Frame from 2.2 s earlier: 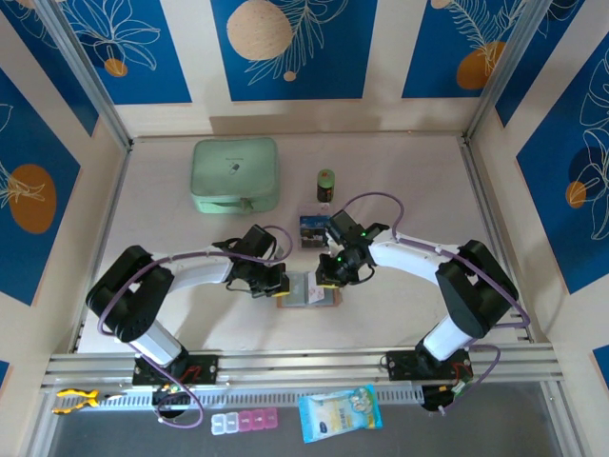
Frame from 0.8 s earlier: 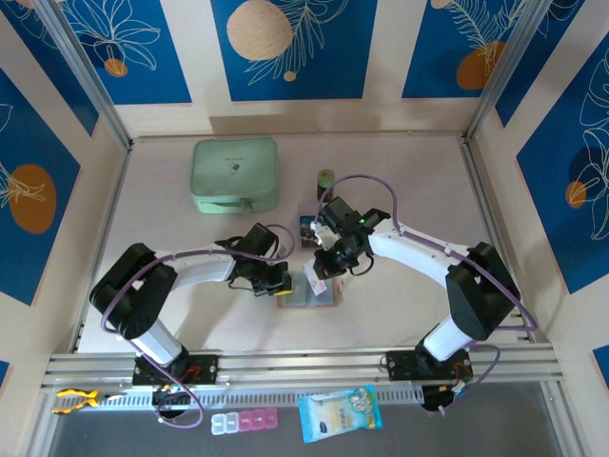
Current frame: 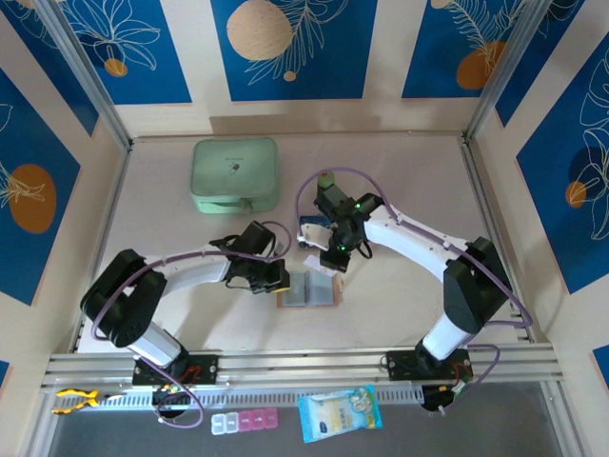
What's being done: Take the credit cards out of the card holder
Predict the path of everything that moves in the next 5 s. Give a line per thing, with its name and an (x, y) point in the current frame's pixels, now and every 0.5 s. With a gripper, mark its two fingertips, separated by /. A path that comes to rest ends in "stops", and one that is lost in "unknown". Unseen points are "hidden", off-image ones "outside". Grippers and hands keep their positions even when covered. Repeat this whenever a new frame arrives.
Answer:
pale pink credit card: (321, 266) (324, 213) (324, 198) (322, 202) (318, 207) stops
robot's right gripper: (333, 258)/(333, 258) (337, 209)/(337, 209) (333, 194)/(333, 194) (332, 202)/(333, 199) (330, 204)/(331, 201) (327, 210)/(330, 209) (317, 238)/(320, 239) (311, 265)/(315, 266) (301, 273)/(309, 274) (296, 281)/(304, 282) (298, 282)/(305, 282)

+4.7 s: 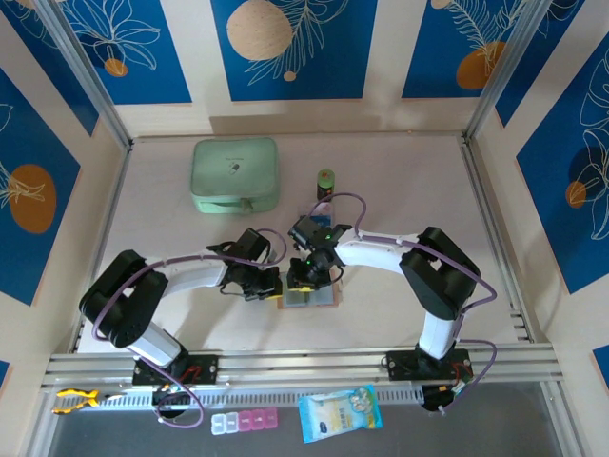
robot's left gripper: (280, 292)/(280, 292) (280, 292)/(280, 292) (280, 292)/(280, 292) (282, 281)/(285, 280) (289, 285)/(295, 283) (290, 286)/(297, 284) (294, 286)/(299, 284) (295, 284)/(300, 282) (307, 276)/(314, 274) (323, 277)/(329, 276) (325, 276)/(332, 275)
robot's right gripper: (296, 282)/(304, 283) (300, 282)/(306, 283) (307, 283)/(312, 284) (308, 284)/(312, 285) (309, 284)/(313, 285) (309, 283)/(313, 285) (309, 283)/(312, 285) (313, 275)/(318, 278) (330, 265)/(336, 268) (345, 267)/(350, 270) (346, 268)/(352, 271)

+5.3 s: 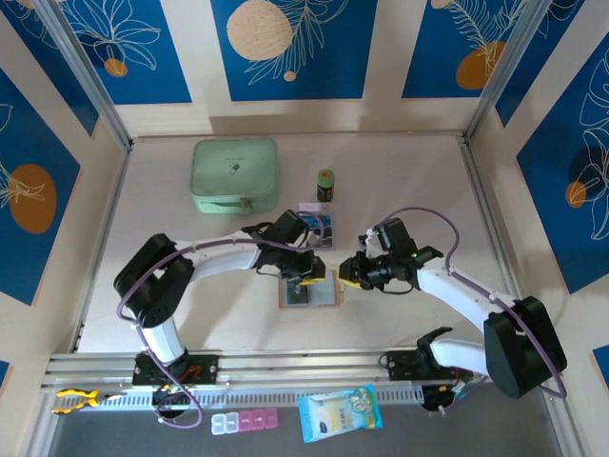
robot's left gripper: (317, 278)/(324, 276) (295, 280)/(302, 278) (287, 283)/(290, 282) (285, 288)/(286, 288) (286, 287)/(286, 287) (285, 287)/(286, 287) (285, 287)/(286, 287) (287, 284)/(288, 284) stops
robot's right gripper: (343, 272)/(349, 276) (324, 270)/(330, 273) (308, 276)/(314, 279) (305, 280)/(312, 282) (305, 282)/(310, 284) (306, 282)/(313, 283) (310, 281)/(316, 282) (311, 275)/(317, 277) (315, 277)/(322, 278) (314, 278)/(321, 279) (312, 280)/(318, 282)

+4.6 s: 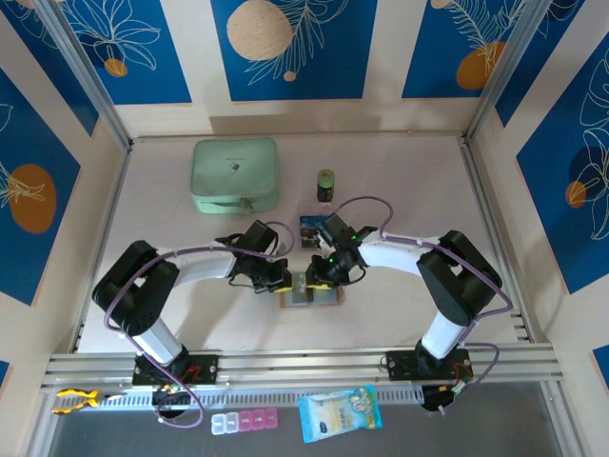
black credit card: (302, 288) (302, 288) (301, 288) (301, 287) (301, 287) (312, 286) (318, 285) (317, 285) (320, 282) (327, 265) (328, 248)
robot's right gripper: (314, 279)/(321, 280) (312, 280)/(318, 282) (312, 281)/(317, 282) (311, 280)/(314, 282) (312, 279)/(314, 280) (325, 277)/(326, 278) (329, 277)/(330, 277) (326, 277)/(327, 277) (330, 272)/(331, 273) (337, 258)/(337, 258) (338, 233)/(338, 232)

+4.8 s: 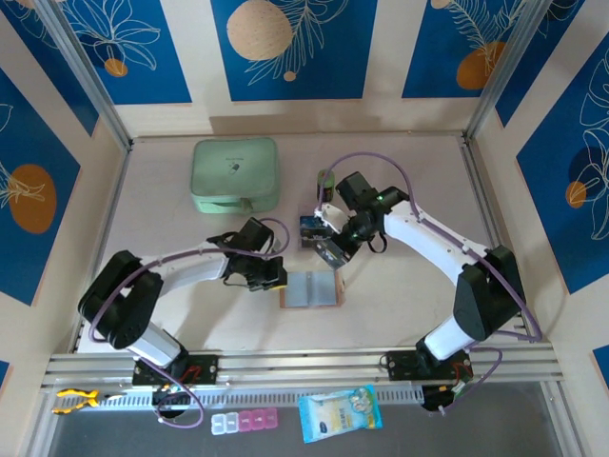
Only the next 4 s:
black credit card: (330, 253) (324, 240) (319, 229) (318, 231) stops
robot's left gripper: (284, 282)/(285, 282) (275, 279)/(276, 279) (269, 279)/(270, 279) (263, 278)/(265, 278) (226, 254)/(257, 251) (182, 235)/(217, 233) (173, 228)/(207, 229) (171, 220)/(204, 218) (181, 214)/(214, 215)
robot's right gripper: (339, 247)/(339, 247) (337, 217)/(337, 217) (332, 220)/(332, 220) (329, 222)/(330, 219) (344, 224)/(360, 206) (377, 226)/(407, 221) (396, 221)/(426, 225) (393, 208)/(424, 212) (393, 208)/(423, 212)

